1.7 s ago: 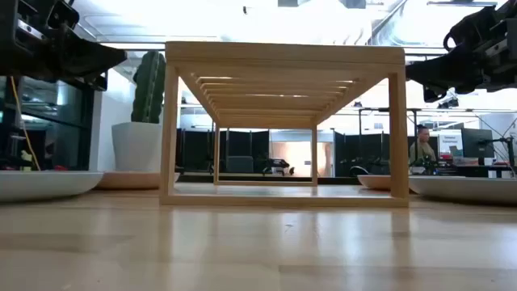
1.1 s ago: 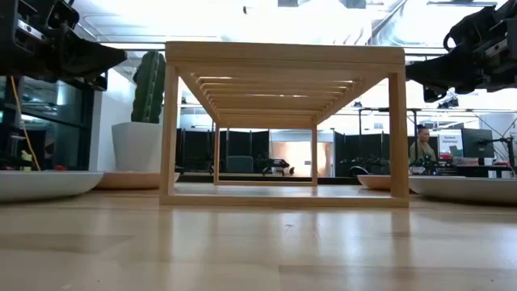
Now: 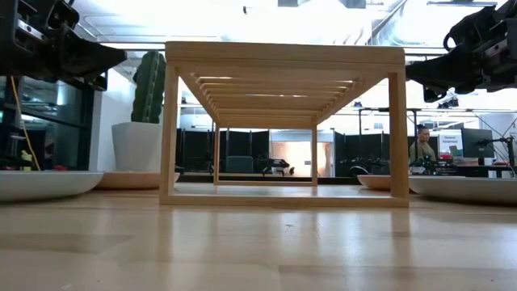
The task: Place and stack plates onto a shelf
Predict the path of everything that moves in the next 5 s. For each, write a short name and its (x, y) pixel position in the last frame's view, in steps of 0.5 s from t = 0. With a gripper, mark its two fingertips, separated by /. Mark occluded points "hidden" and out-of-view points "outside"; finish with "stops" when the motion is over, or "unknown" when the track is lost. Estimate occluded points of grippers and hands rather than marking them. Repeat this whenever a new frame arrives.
robot's right gripper: (403, 74)/(403, 74) (403, 74)/(403, 74) (403, 74)/(403, 74) (403, 74)/(403, 74) (403, 74)/(403, 74) (403, 74)/(403, 74) (403, 74)/(403, 74) (399, 63)/(399, 63) (377, 84)/(378, 87) (424, 151)/(441, 153) (453, 172)/(474, 173)

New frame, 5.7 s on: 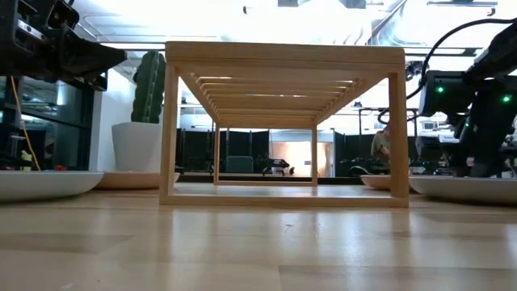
pink plate: (403, 182) (393, 164) hidden hidden hidden hidden hidden hidden hidden hidden hidden
robot's right gripper: (458, 184)/(463, 185) (430, 145)/(430, 145) (408, 58)/(408, 58) (325, 58)/(325, 58) (292, 86)/(292, 86) (291, 100)/(291, 100) (293, 103)/(293, 103) (292, 101)/(297, 105) (316, 80)/(322, 85) (368, 62)/(371, 69) (369, 37)/(368, 48)

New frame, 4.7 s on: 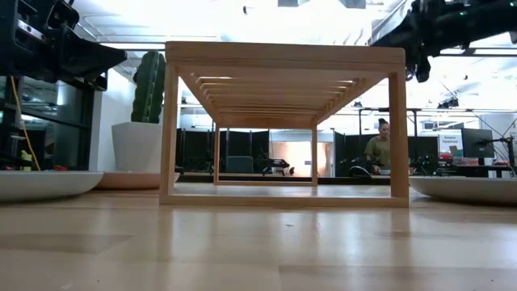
white plate: (32, 185) (32, 185) (32, 185) (32, 185) (32, 185) (32, 185) (33, 182) (37, 173) (47, 160) (129, 61) (185, 56)
robot's left gripper: (126, 57)/(126, 57) (129, 59)/(129, 59) (128, 31)/(128, 31) (134, 29)/(131, 25) (112, 121)/(91, 109) (111, 165)/(81, 169) (111, 185)/(82, 193) (115, 174)/(113, 174) (119, 127)/(119, 127) (151, 29)/(151, 29) outside
robot's right gripper: (370, 48)/(371, 58) (368, 39)/(367, 50) (364, 54)/(363, 63) (365, 63)/(365, 65) (365, 64)/(365, 65) (367, 71)/(367, 72) (368, 72)/(368, 72) (368, 72)/(368, 72) (369, 74)/(369, 75) (371, 79)/(371, 79) (371, 80)/(371, 80)

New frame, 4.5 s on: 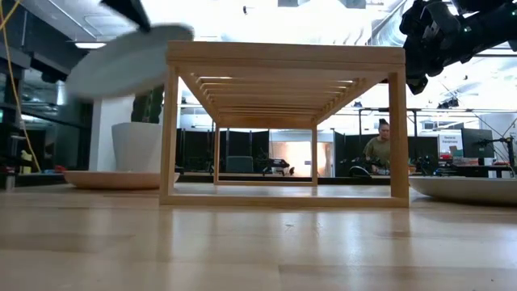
white plate: (129, 61) (185, 56) (240, 50) (271, 47) (266, 47) (264, 47) (265, 47) (269, 48) (275, 49) stops
robot's left gripper: (151, 29)/(151, 29) outside (247, 49)/(247, 49) (254, 63)/(255, 62) (240, 33)/(241, 29) (199, 8)/(199, 7) (191, 3)/(191, 3) (191, 5)/(191, 5) (191, 9)/(191, 9) (190, 29)/(190, 29) (183, 62)/(183, 61)
robot's right gripper: (371, 79)/(371, 79) (371, 80)/(371, 80) (373, 83)/(373, 84) (374, 86)/(374, 86) (361, 57)/(361, 57) (314, 32)/(314, 32) (300, 62)/(300, 62) (309, 76)/(309, 76) (318, 57)/(318, 57) (364, 40)/(364, 40) (364, 40)/(364, 40)

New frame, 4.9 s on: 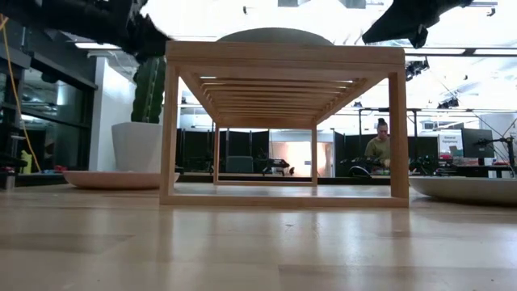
pink plate: (121, 179) (123, 175) (125, 171) (128, 171) (130, 175) (133, 179) (133, 179) (131, 167) (127, 117) (159, 58) hidden
robot's left gripper: (186, 51)/(186, 50) (157, 110)/(155, 107) (138, 162)/(139, 167) (137, 169)/(136, 174) (148, 156)/(143, 157) (137, 172)/(132, 176) (128, 184)/(122, 190) (131, 164)/(131, 164) (125, 104)/(125, 105) (155, 39)/(155, 39) (221, 26)/(221, 26)

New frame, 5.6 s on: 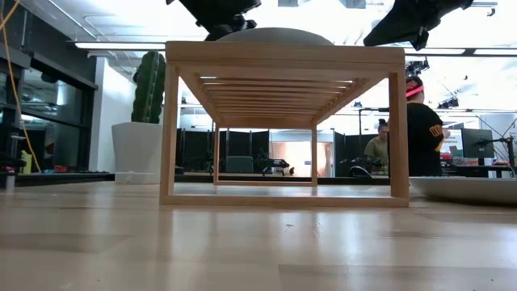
robot's left gripper: (261, 69)/(261, 69) (256, 74)/(256, 74) (256, 74)/(256, 74) (256, 74)/(256, 74) (255, 75)/(255, 75) (254, 75)/(254, 75) (254, 75)/(254, 75) (254, 75)/(254, 75) (256, 74)/(254, 75) (254, 73)/(250, 77) (234, 1)/outside

